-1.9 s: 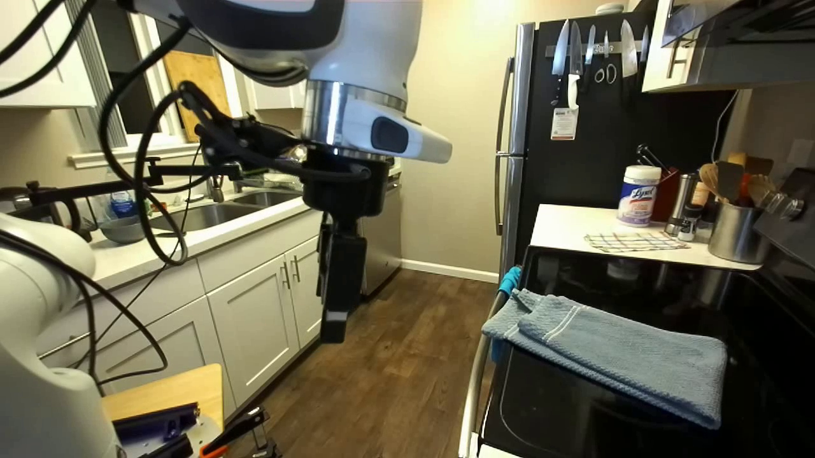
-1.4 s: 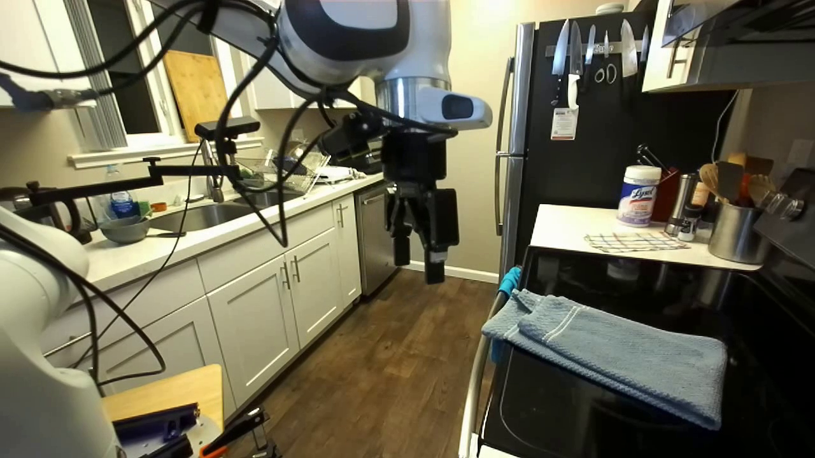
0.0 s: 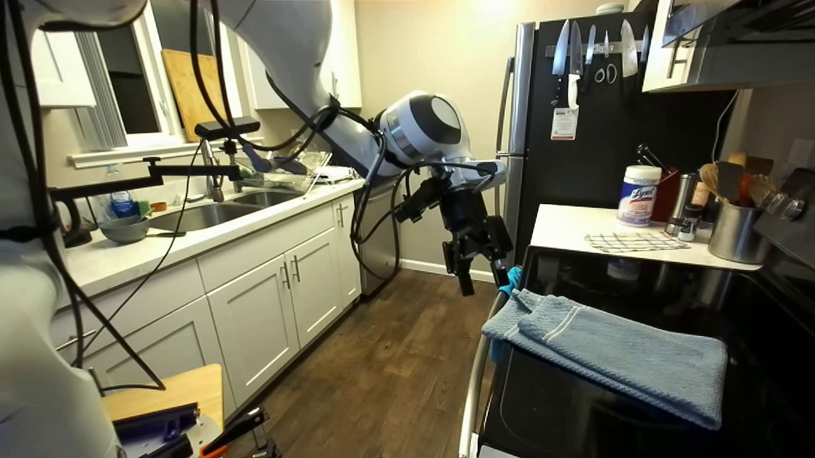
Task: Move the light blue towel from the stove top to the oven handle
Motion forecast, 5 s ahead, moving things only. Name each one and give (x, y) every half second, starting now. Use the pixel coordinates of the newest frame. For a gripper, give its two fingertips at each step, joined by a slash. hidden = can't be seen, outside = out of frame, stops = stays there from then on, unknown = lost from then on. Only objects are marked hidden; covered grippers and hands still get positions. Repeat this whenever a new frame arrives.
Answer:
gripper: (503, 286)/(472, 295) (500, 297)/(470, 309) (506, 298)/(478, 317) (514, 297)/(486, 316) (517, 293)/(489, 309) (504, 294)/(476, 305) (499, 317)/(471, 327) (518, 324)/(488, 339) (512, 323)/(483, 337) (514, 319)/(485, 334) (524, 303)/(497, 323)

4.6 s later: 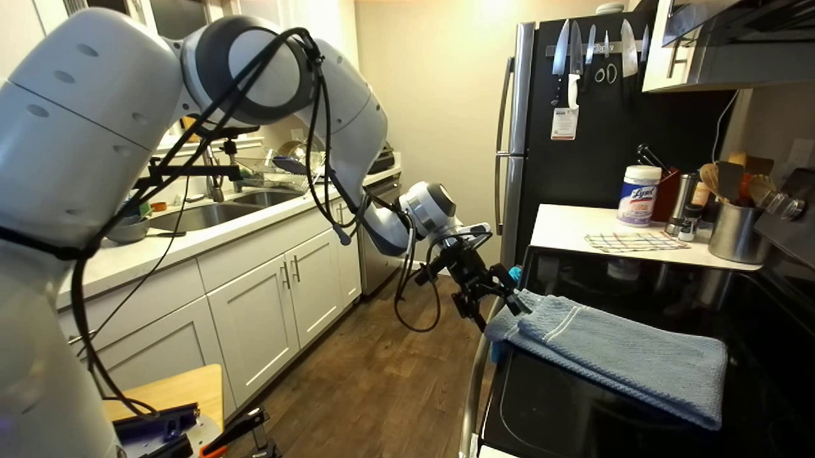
light blue towel: (616, 349) (616, 349) (616, 349) (616, 349) (616, 349) (617, 349) (616, 346) (609, 333) (599, 312) (593, 273) (580, 289)
gripper: (517, 315)/(488, 331) (524, 304)/(497, 324) (525, 313)/(498, 332) (528, 306)/(502, 325) (524, 309)/(508, 321) (513, 313)/(510, 316) (522, 301)/(520, 302) (543, 263)/(541, 264) (565, 223)/(562, 224) (577, 180)/(574, 182) (575, 157)/(572, 159)

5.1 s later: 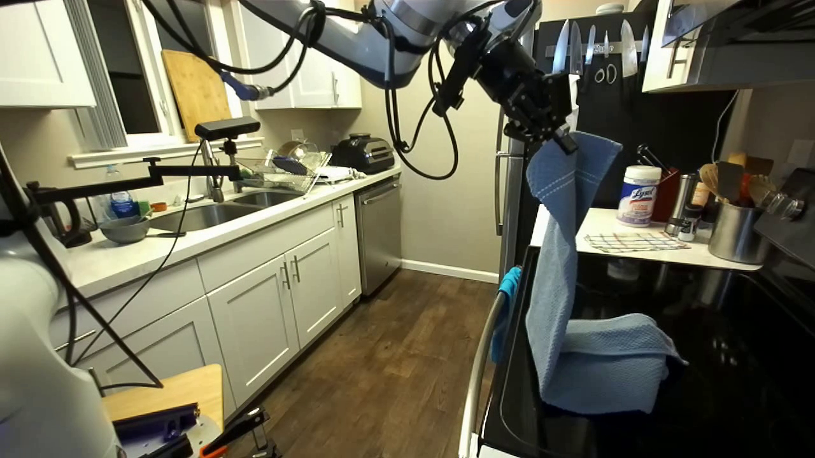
light blue towel: (576, 298) (564, 275) (539, 237) (508, 219) (478, 200) (448, 190) (431, 189) (446, 178) (481, 183) (481, 193) (483, 182)
gripper: (573, 152)/(570, 154) (540, 118)/(537, 120) (511, 72)/(507, 75) (487, 7)/(483, 11) outside outside outside outside outside outside outside

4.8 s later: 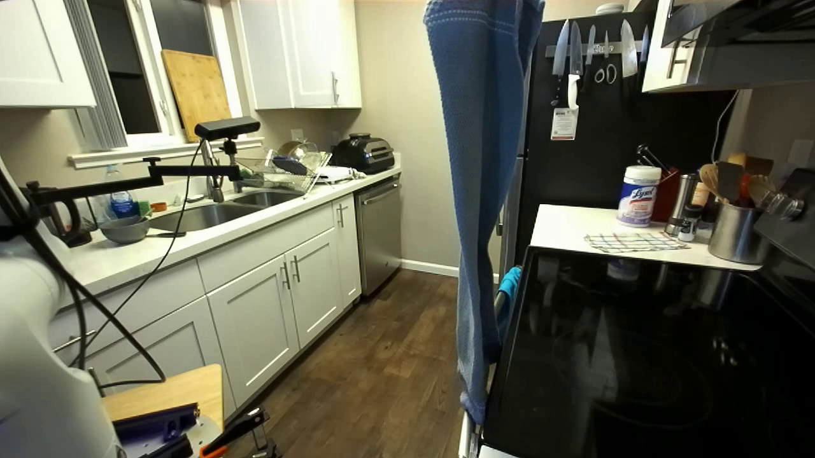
light blue towel: (481, 192) (485, 168) (484, 177) (481, 182) (483, 182) (493, 194) (503, 206) (508, 225) (507, 237) (501, 229) (489, 218)
gripper: outside outside outside outside outside outside (530, 37)/(529, 37) (527, 81)/(526, 81) (516, 112)/(514, 111) (510, 89)/(509, 89) (496, 72)/(494, 72)

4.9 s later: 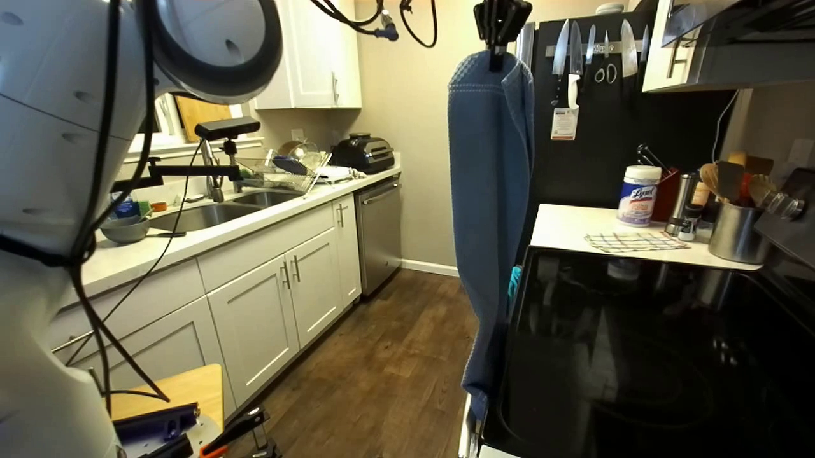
light blue towel: (489, 218) (493, 224) (490, 204) (487, 187) (493, 220) (499, 252) (499, 282) (487, 305) (476, 321) (470, 330) (466, 335)
gripper: (496, 72)/(494, 72) (503, 81)/(501, 80) (495, 49)/(494, 49) (488, 27)/(486, 27) (498, 47)/(496, 47) (515, 108)/(513, 107) (509, 145)/(507, 145) (491, 167)/(488, 167) (456, 191)/(454, 191) (419, 213)/(417, 212) (396, 230)/(394, 230)

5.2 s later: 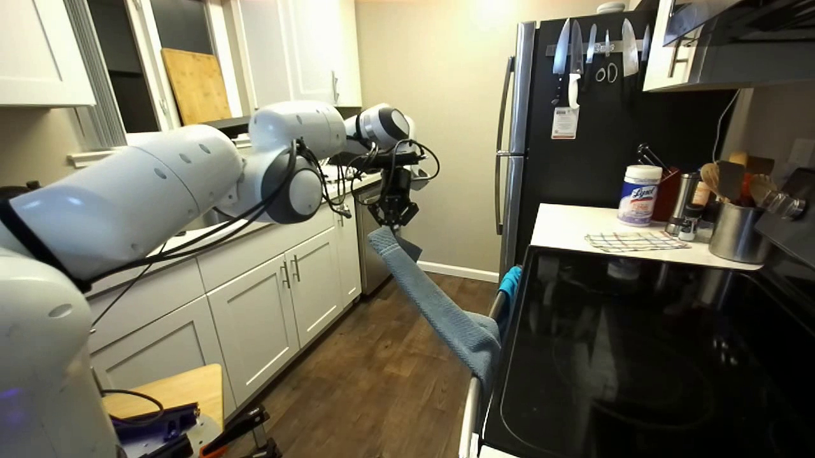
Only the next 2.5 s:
light blue towel: (465, 337) (464, 342) (458, 340) (455, 341) (479, 387) (472, 399)
gripper: (391, 240)/(389, 241) (387, 267)/(384, 267) (374, 272)/(371, 272) (362, 273)/(360, 273) (371, 271)/(353, 274) (388, 266)/(356, 272)

